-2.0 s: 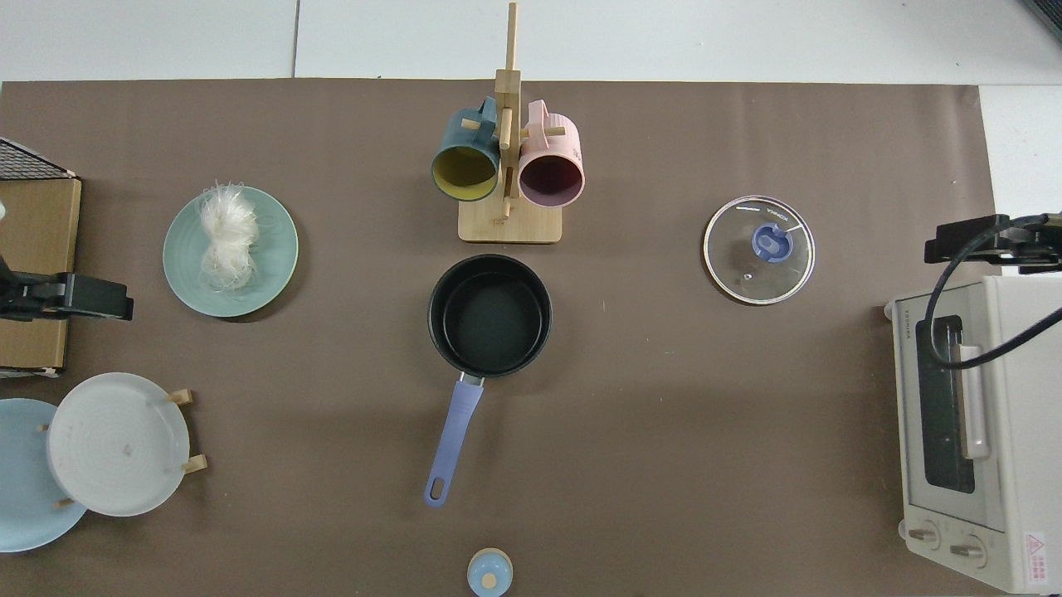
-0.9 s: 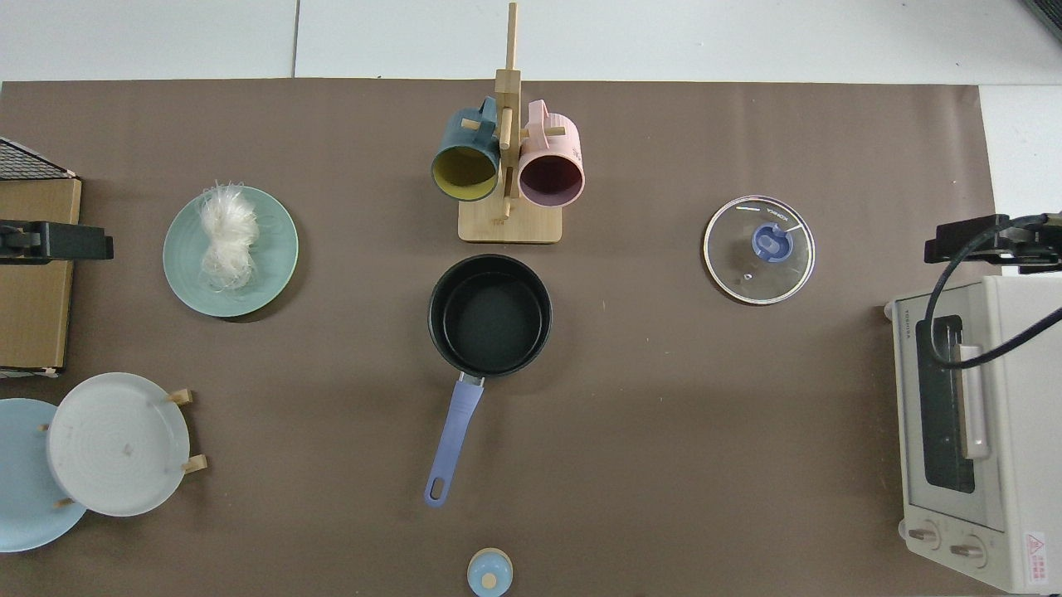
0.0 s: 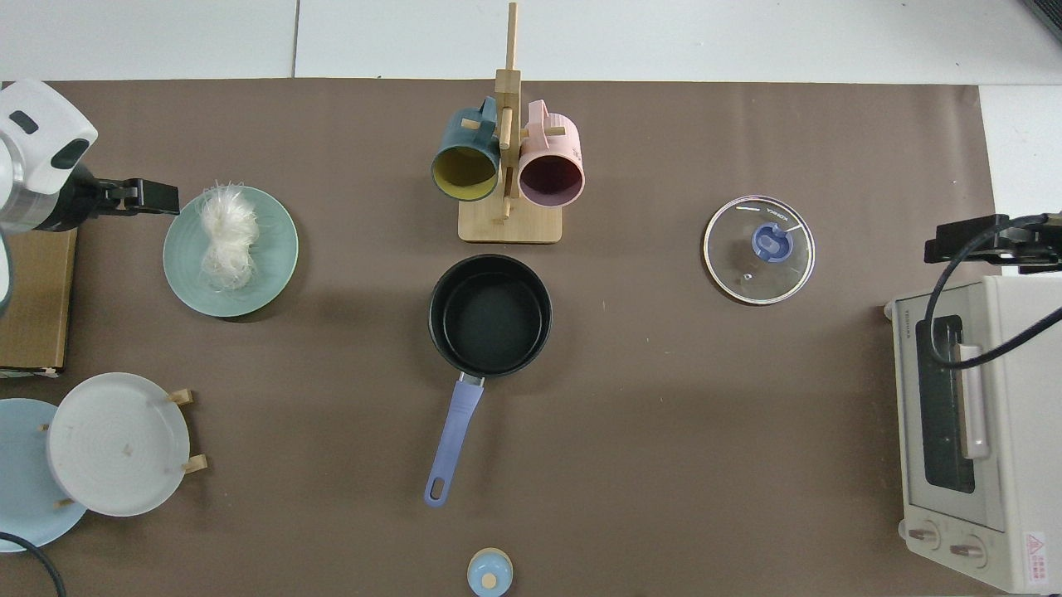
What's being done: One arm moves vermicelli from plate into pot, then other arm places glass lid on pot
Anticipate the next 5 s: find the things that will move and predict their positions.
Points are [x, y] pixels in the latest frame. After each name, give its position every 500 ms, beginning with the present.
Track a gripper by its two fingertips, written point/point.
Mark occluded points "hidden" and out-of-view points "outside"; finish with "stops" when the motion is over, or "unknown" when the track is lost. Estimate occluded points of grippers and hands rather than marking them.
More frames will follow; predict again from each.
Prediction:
white vermicelli bundle: [227, 237] [227, 237] [227, 237] [228, 238] [230, 245] [254, 247] [405, 288] [472, 313] [488, 323] stops
robot's left gripper: [173, 206]/[96, 209] [226, 215]/[160, 222] [254, 217]/[194, 227] [263, 216]/[206, 227] [259, 236]/[228, 242] [276, 229]/[245, 235] [446, 276]/[413, 284] [501, 290]/[473, 296] [512, 307]/[486, 312] [513, 314]/[489, 318] [502, 279]/[441, 292]
robot's right gripper: [1022, 265]/[935, 254] [1022, 265]/[935, 254] [1022, 265]/[935, 254] [1022, 265]/[935, 254] [1032, 252]/[945, 240] [990, 232]/[907, 226] [884, 204]/[813, 202] [826, 196]/[765, 194] [798, 220]/[740, 219] [799, 241]/[742, 242] [803, 245]/[745, 248]

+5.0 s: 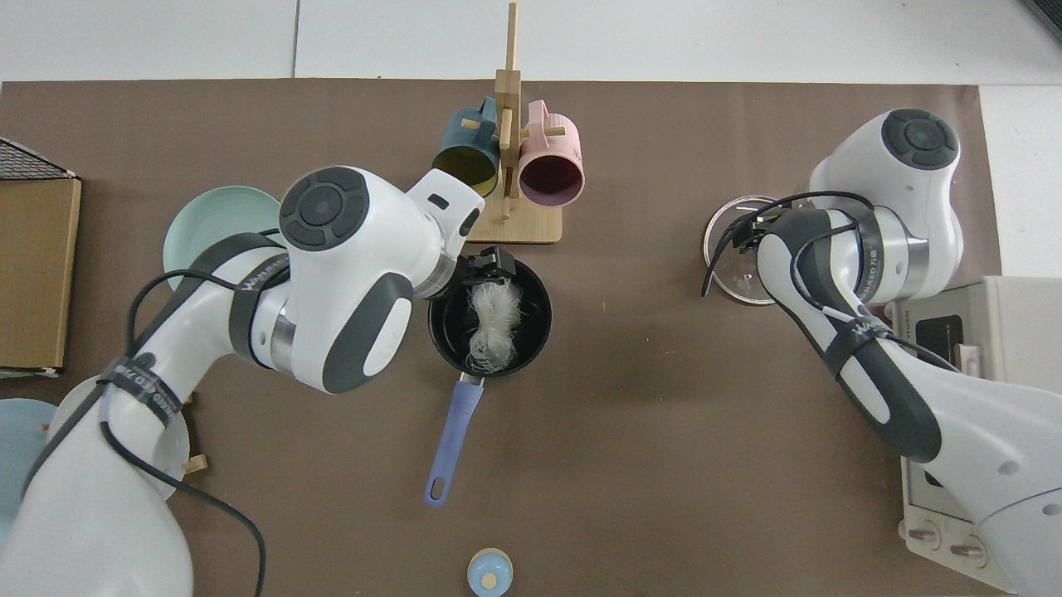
glass lid with blue knob: [758, 250] [758, 250] [763, 248] [769, 231] [748, 229] [657, 272] [564, 305] [509, 313] [493, 312] stops
robot's left gripper: [500, 278]/[438, 291] [317, 249]/[236, 260] [131, 279]/[44, 287] [144, 285]/[56, 292] stops
robot's right gripper: [804, 245]/[745, 248] [803, 248]/[745, 252] [789, 251]/[753, 253] [787, 237]/[760, 239] [767, 234]/[737, 233] [672, 289]/[641, 282] [595, 316]/[566, 305] [531, 313]/[503, 301] [504, 317]/[478, 303] [502, 322]/[476, 308] [498, 327]/[472, 313]

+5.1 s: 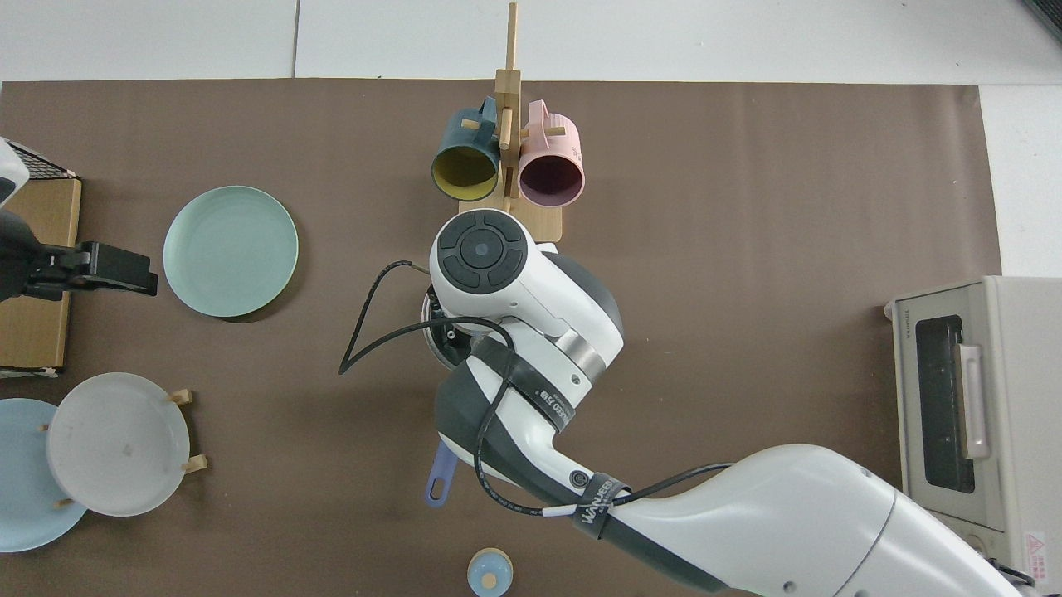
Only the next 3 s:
robot's right gripper: [498, 327]/[472, 313] [501, 326]/[476, 311] [514, 332]/[468, 305] [548, 319]/[484, 290] [675, 255]/[600, 239] [856, 222]/[774, 218] [978, 237]/[885, 236]

